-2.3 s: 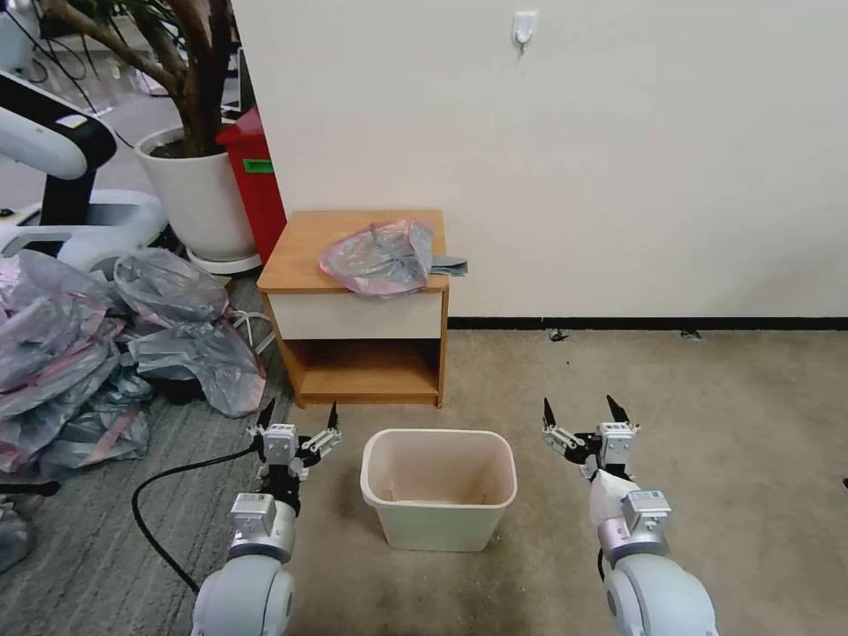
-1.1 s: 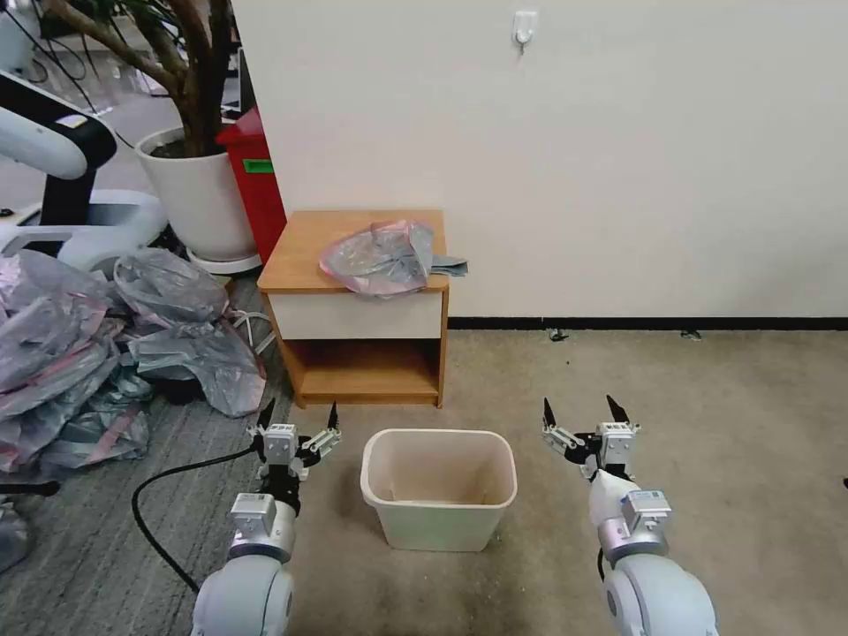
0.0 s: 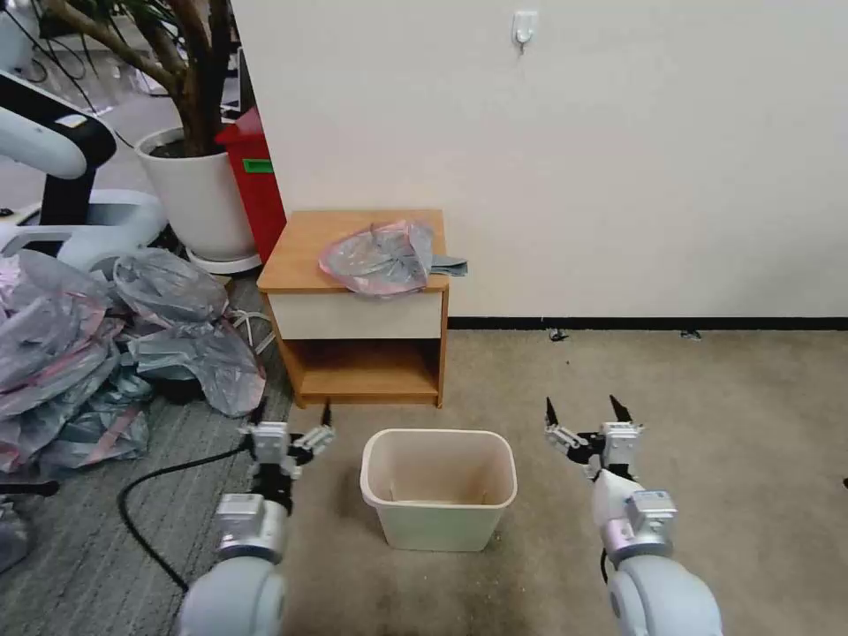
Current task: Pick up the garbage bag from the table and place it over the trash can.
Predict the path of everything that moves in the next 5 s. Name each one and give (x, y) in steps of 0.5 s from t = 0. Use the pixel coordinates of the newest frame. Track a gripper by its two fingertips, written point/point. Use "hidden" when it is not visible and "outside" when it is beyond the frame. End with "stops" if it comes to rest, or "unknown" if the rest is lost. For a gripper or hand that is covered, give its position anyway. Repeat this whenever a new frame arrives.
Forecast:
grey garbage bag with pink drawstring: (384, 257) (384, 257) (384, 257) (384, 257) (384, 257) (384, 257) (384, 257) (384, 256) (383, 256) (389, 257) (389, 289)
robot's left gripper: (267, 400)/(328, 401) (220, 389)/(289, 383) (222, 397)/(288, 391) (218, 410)/(286, 404) (203, 425)/(274, 414) (187, 433)/(261, 419) (179, 437)/(254, 422) (174, 439)/(250, 423) (172, 441)/(248, 425) (175, 444)/(251, 428) (181, 443)/(256, 428)
robot's right gripper: (612, 398)/(550, 400) (647, 381)/(578, 378) (609, 364)/(549, 357) (524, 332)/(500, 295) (479, 298)/(470, 253) (454, 293)/(443, 251) (457, 280)/(445, 237) (453, 275)/(441, 238) (454, 264)/(448, 248) (455, 262)/(455, 262) (467, 288)/(467, 288)

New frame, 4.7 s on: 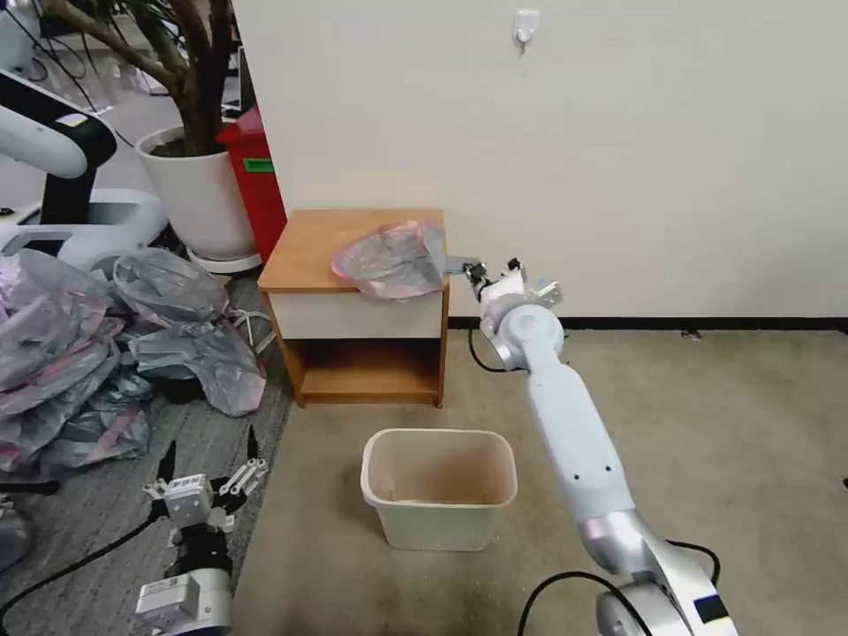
grey garbage bag with pink drawstring: (396, 260) (384, 309) (355, 474) (351, 476) (355, 468) (356, 465) (362, 462) (368, 460) (376, 458) stops
robot's left gripper: (176, 445)/(252, 429) (182, 441)/(257, 425) (184, 436)/(258, 420) (185, 436)/(260, 421) (185, 432)/(260, 419) (191, 432)/(266, 420) (194, 432)/(268, 421) (203, 429)/(276, 420) (258, 413)/(324, 413) (315, 447)/(370, 449) (322, 461)/(376, 463)
robot's right gripper: (463, 265)/(463, 265) (458, 303)/(457, 303) (433, 437)/(433, 437) (434, 454)/(434, 454) (439, 456)/(439, 456) (446, 461)/(434, 454) (471, 465)/(434, 446) (493, 447)/(448, 426) (543, 411)/(496, 390) (562, 414)/(515, 390) (576, 421)/(530, 395)

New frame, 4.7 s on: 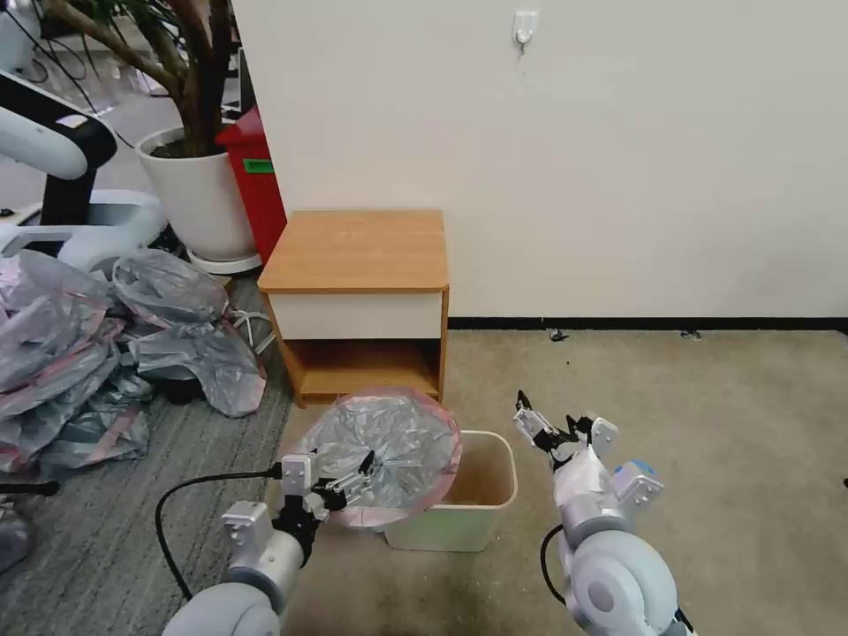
grey garbage bag with pink drawstring: (380, 457) (381, 457) (381, 457) (380, 457) (381, 458) (386, 458) (393, 456) (401, 453) (408, 452) stops
robot's left gripper: (317, 453)/(373, 454) (329, 462)/(381, 465) (319, 452)/(372, 453) (298, 462)/(350, 458) (300, 467)/(348, 466) (313, 467)/(358, 469) (328, 464)/(372, 466) (336, 464)/(380, 468) (349, 468)/(386, 471) (356, 474)/(383, 476) (360, 478)/(386, 478)
robot's right gripper: (568, 418)/(522, 393) (579, 421)/(533, 395) (581, 421)/(535, 395) (584, 427)/(538, 401) (585, 432)/(539, 405) (591, 433)/(545, 406) (595, 435)/(549, 407) stops

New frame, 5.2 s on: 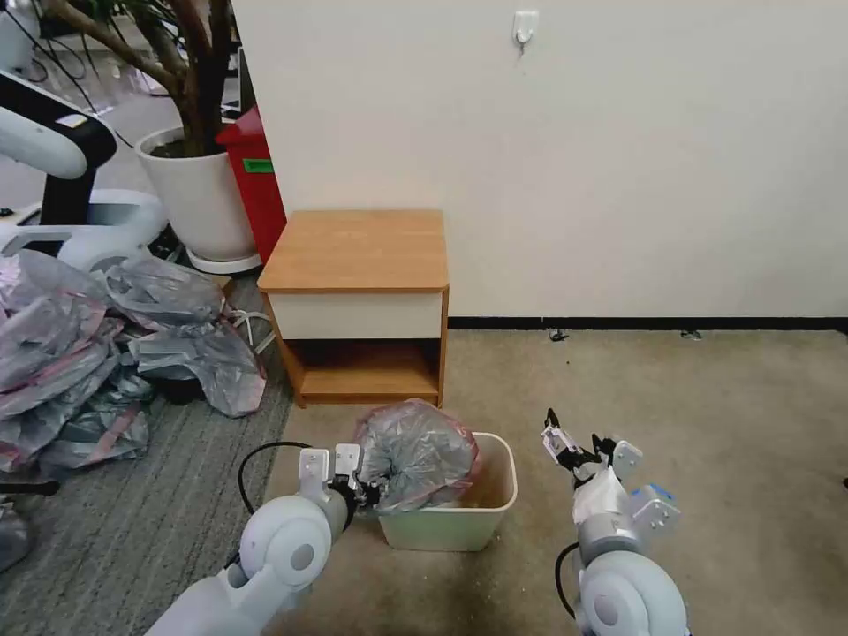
robot's left gripper: (360, 478)/(387, 479) (362, 480)/(388, 480) (373, 479)/(381, 479) (376, 476)/(379, 476) (374, 459)/(377, 459) (377, 455)/(380, 456) (387, 456)/(389, 457) (388, 450)/(389, 451) (388, 449)/(390, 450) (386, 453)/(388, 454) (384, 455)/(385, 455)
robot's right gripper: (594, 437)/(552, 411) (596, 439)/(553, 412) (597, 441)/(556, 415) (606, 427)/(563, 404) (533, 401)/(478, 417) (491, 419)/(445, 446) (487, 423)/(447, 444) (474, 418)/(438, 436) (469, 421)/(447, 431) (458, 426)/(458, 426) (463, 415)/(463, 415)

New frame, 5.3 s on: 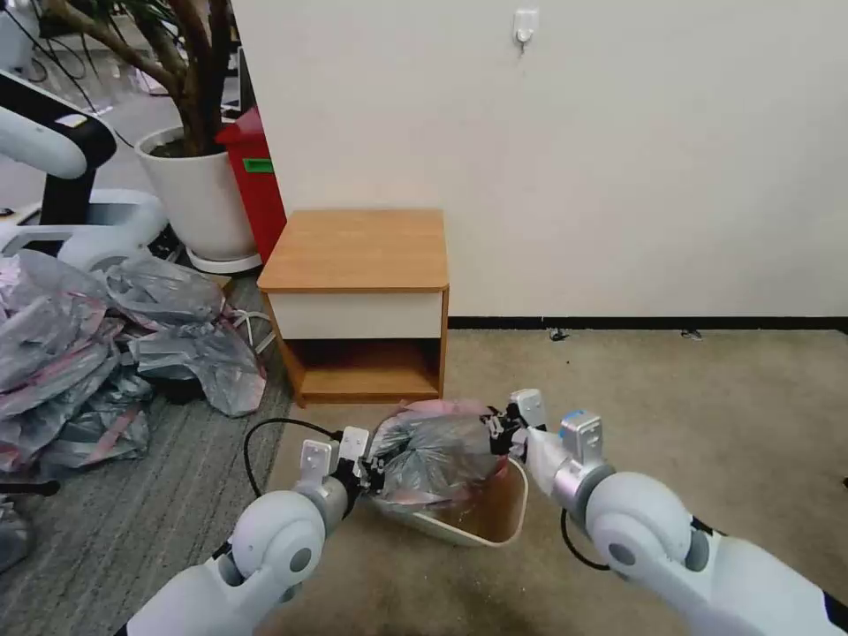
grey garbage bag with pink drawstring: (436, 456) (450, 456) (449, 448) (446, 440) (438, 430) (433, 422) (433, 417) (429, 406) (431, 392) (446, 395) (454, 396)
cream plastic trash can: (447, 480) (448, 475) (445, 463) (443, 458) (440, 448) (437, 435) (434, 425) (430, 412) (434, 397) (447, 401) (454, 403)
robot's left gripper: (383, 453)/(385, 454) (385, 446)/(387, 446) (381, 427)/(382, 427) (381, 415)/(382, 415) (371, 403)/(373, 403) (372, 406)/(374, 406) (371, 409)/(373, 409) (365, 397)/(367, 397) (368, 391)/(370, 391) (386, 394)/(388, 394) (393, 395)/(395, 395)
robot's right gripper: (477, 405)/(477, 405) (513, 400)/(513, 400) (529, 410)/(529, 410) (531, 420)/(531, 420) (533, 428)/(526, 429) (566, 398)/(528, 404) (573, 387)/(520, 393) (553, 395)/(502, 386) (504, 420)/(458, 404) (495, 415)/(451, 400) (490, 409)/(461, 399)

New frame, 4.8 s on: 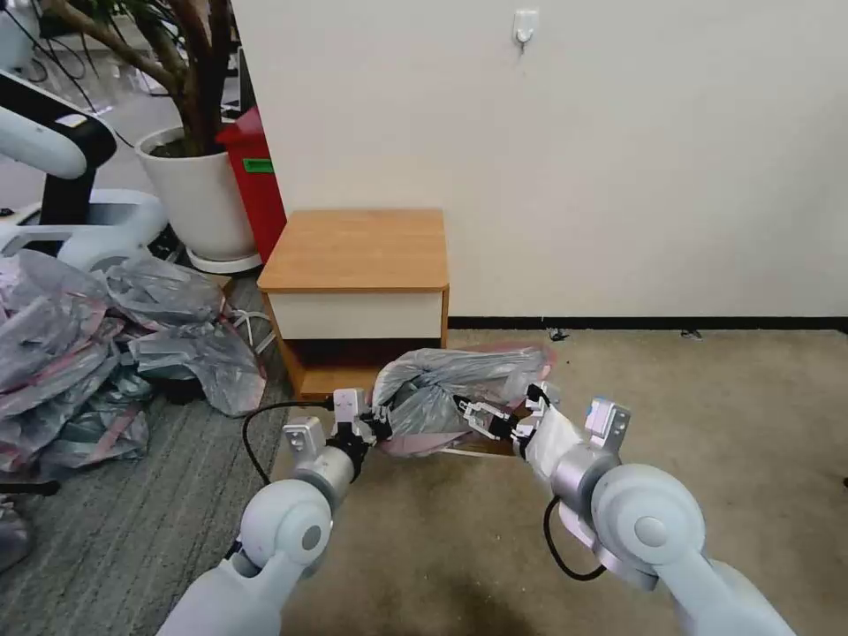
grey garbage bag with pink drawstring: (454, 396) (454, 396) (453, 395) (444, 386) (436, 382) (427, 383) (420, 391) (413, 405) stops
cream plastic trash can: (454, 403) (454, 403) (452, 400) (441, 390) (432, 384) (424, 385) (416, 393) (408, 405) (406, 406) (409, 408) (413, 409)
robot's left gripper: (392, 395)/(393, 395) (392, 395)/(393, 395) (390, 394)/(392, 394) (375, 386)/(377, 386) (360, 380)/(361, 379) (349, 378)/(350, 377) (345, 386)/(347, 386) (344, 401)/(346, 401) (340, 401)/(342, 401) (346, 400)/(348, 399) (351, 400)/(353, 400)
robot's right gripper: (495, 411)/(456, 398) (484, 406)/(470, 402) (478, 404)/(478, 404) (489, 407)/(489, 407) (502, 407)/(502, 407) (513, 413)/(501, 409) (513, 419)/(511, 419) (520, 418)/(517, 417) (534, 403)/(509, 401) (521, 388)/(478, 392) (523, 389)/(491, 393)

